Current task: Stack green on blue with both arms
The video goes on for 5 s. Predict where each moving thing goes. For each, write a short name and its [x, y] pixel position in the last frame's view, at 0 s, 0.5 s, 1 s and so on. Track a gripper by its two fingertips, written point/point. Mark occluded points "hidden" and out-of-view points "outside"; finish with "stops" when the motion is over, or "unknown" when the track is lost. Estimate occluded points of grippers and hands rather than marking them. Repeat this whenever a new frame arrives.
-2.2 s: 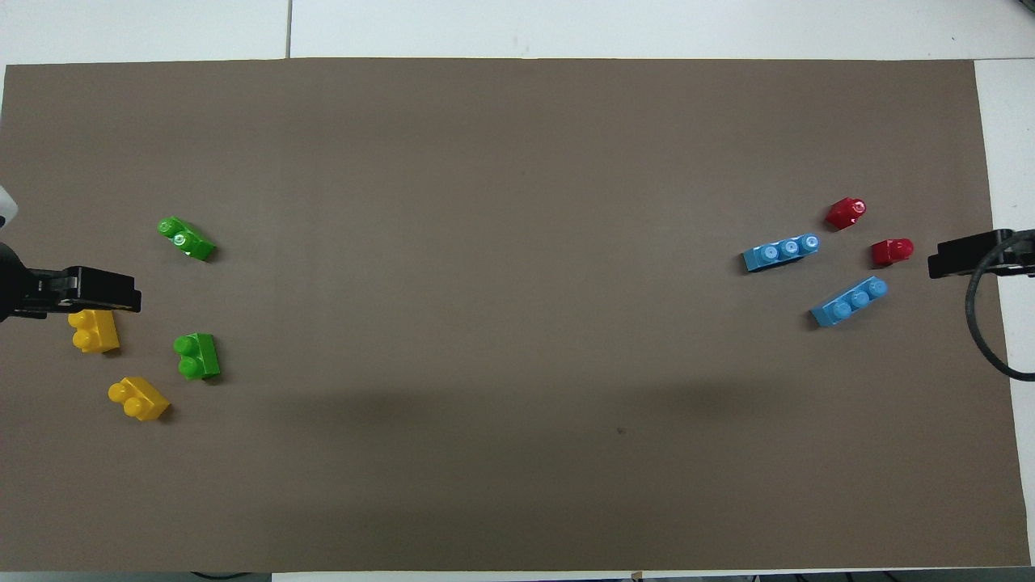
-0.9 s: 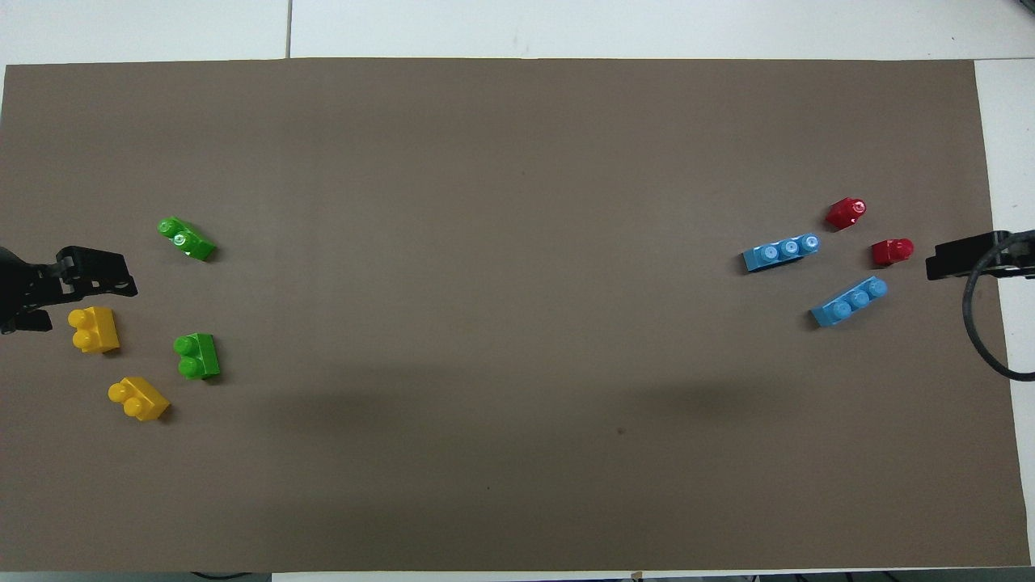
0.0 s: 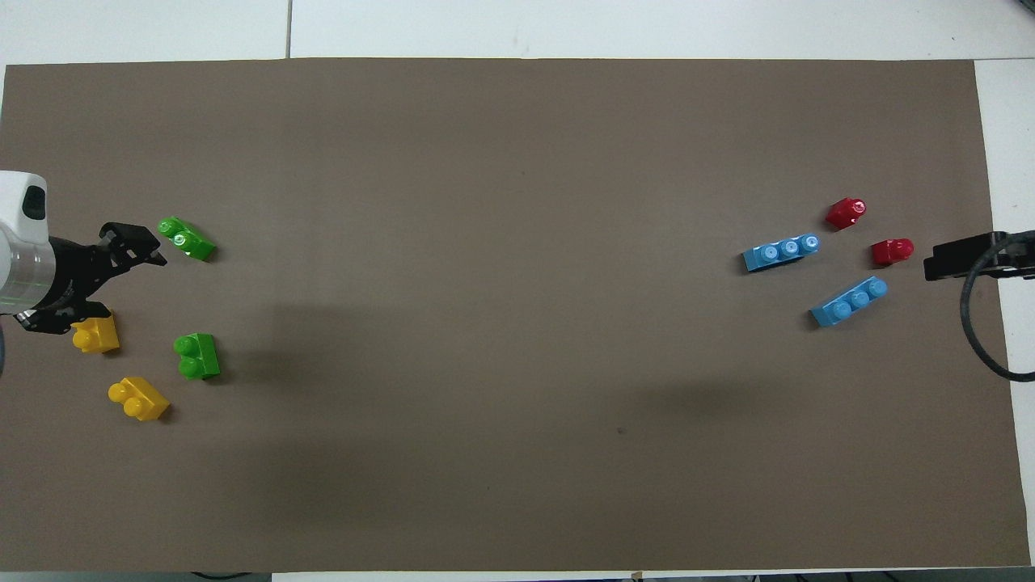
long blue brick: [781, 252] [781, 252] [781, 252] [781, 252] [781, 252] [781, 252] [781, 252] [781, 252] [781, 252] [780, 251] [746, 240]
robot's left gripper: [154, 258]/[102, 306] [165, 242]/[122, 292] [171, 226]/[137, 275] [175, 208]/[144, 256] [189, 211]/[159, 259] [194, 214]/[164, 262] [189, 207]/[160, 254] [191, 210]/[164, 254] [188, 213]/[159, 256] [190, 216]/[160, 258] [186, 222]/[169, 247]
robot's right gripper: [1025, 267]/[933, 269] [1030, 252]/[938, 253] [1000, 260]/[925, 216] [911, 263]/[878, 194] [867, 244]/[842, 187] [835, 249]/[814, 196] [818, 261]/[801, 210] [810, 270]/[795, 220] [804, 269]/[792, 227] [797, 257]/[791, 238] [789, 239]/[784, 219]

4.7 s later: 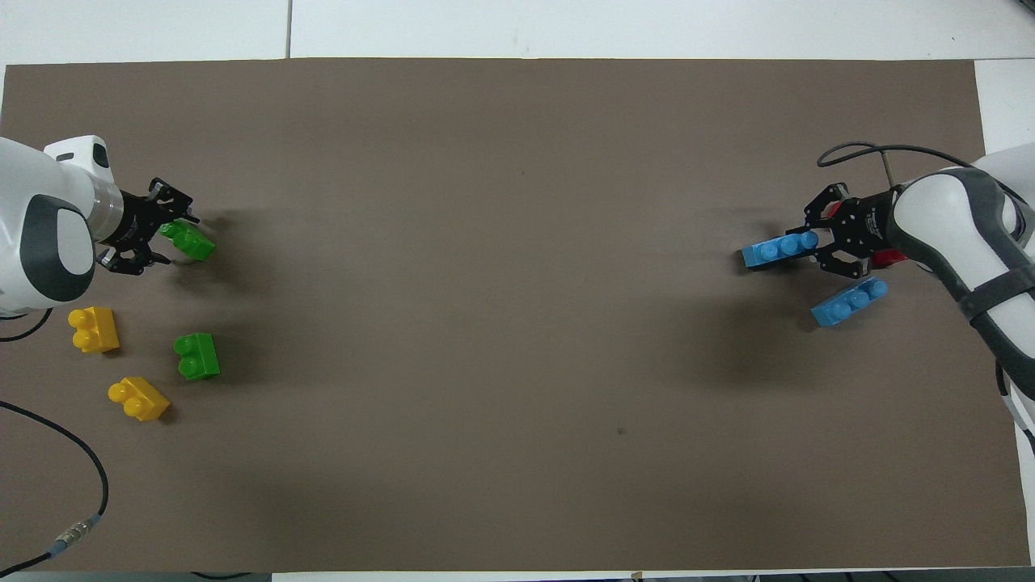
green brick: [188, 239] [186, 240] [184, 238] [189, 227] [250, 223] [362, 250] [442, 276] [493, 290] [503, 289] hidden hidden
long blue brick: [779, 249] [716, 233] [644, 227] [580, 238] [554, 264] [538, 282] [529, 289] stops
robot's left gripper: [189, 218]/[163, 256] [183, 225]/[172, 242] [183, 222]/[171, 239] [188, 211]/[177, 231] [244, 210]/[240, 234] [359, 240]/[361, 264] [445, 270]/[448, 294] [483, 282]/[487, 305] [497, 282]/[501, 303] stops
robot's right gripper: [795, 253]/[789, 233] [758, 225]/[753, 203] [662, 236]/[657, 213] [596, 249]/[596, 226] [571, 277]/[572, 255] [547, 299]/[547, 278] stops

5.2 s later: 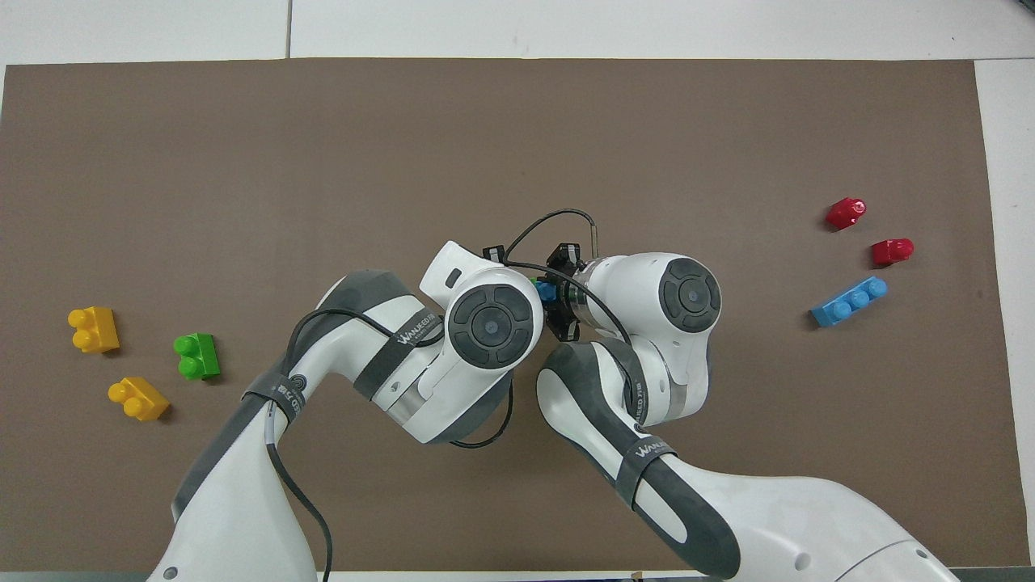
robot's left gripper: [502, 280]/[507, 301] [502, 279]/[507, 300] [502, 278]/[506, 299] [497, 262]/[506, 307] [494, 252]/[505, 308] [475, 241]/[488, 300] [445, 235]/[459, 297] [387, 220]/[395, 288] [310, 213]/[300, 285] [231, 224]/[209, 297] [166, 253]/[116, 318]
robot's right gripper: [542, 300]/[542, 280] [542, 300]/[542, 279] [543, 299]/[542, 278] [544, 298]/[544, 278] [556, 309]/[557, 268] [579, 295]/[583, 249] [665, 275]/[661, 219] [761, 268]/[729, 211] [851, 263]/[793, 228] [921, 264]/[846, 252] [950, 250]/[870, 256]

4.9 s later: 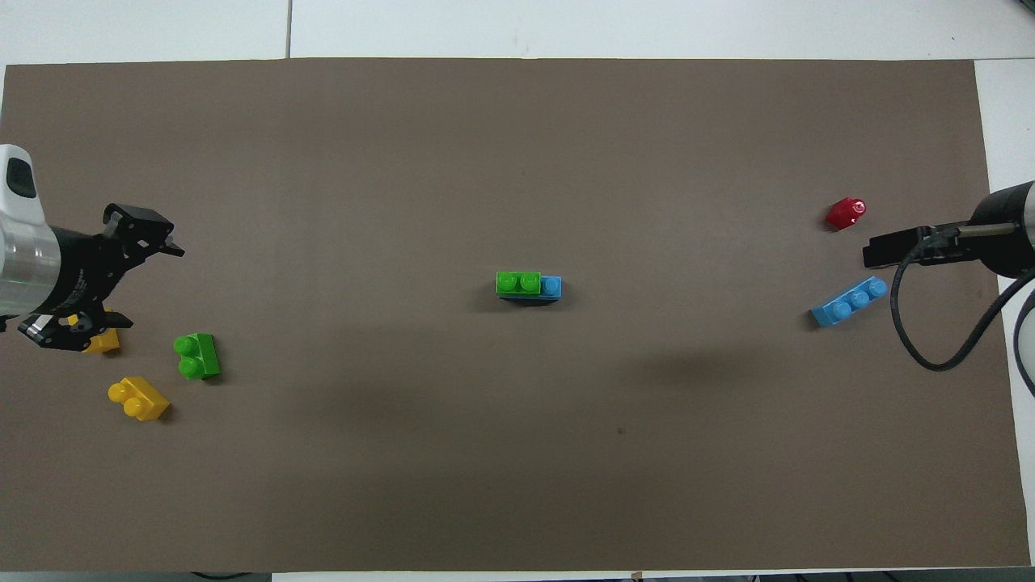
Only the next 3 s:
robot's left gripper: [171, 249]/[125, 315] [121, 286]/[46, 323] [120, 304]/[38, 313] [126, 297]/[44, 312] [142, 277]/[62, 293] [152, 285]/[71, 300] [129, 264]/[44, 280]
robot's right gripper: [950, 250]/[870, 256] [954, 249]/[873, 256] [961, 252]/[879, 255] [974, 258]/[890, 261] [986, 254]/[900, 257] [1007, 260]/[917, 263] [1011, 252]/[919, 256]

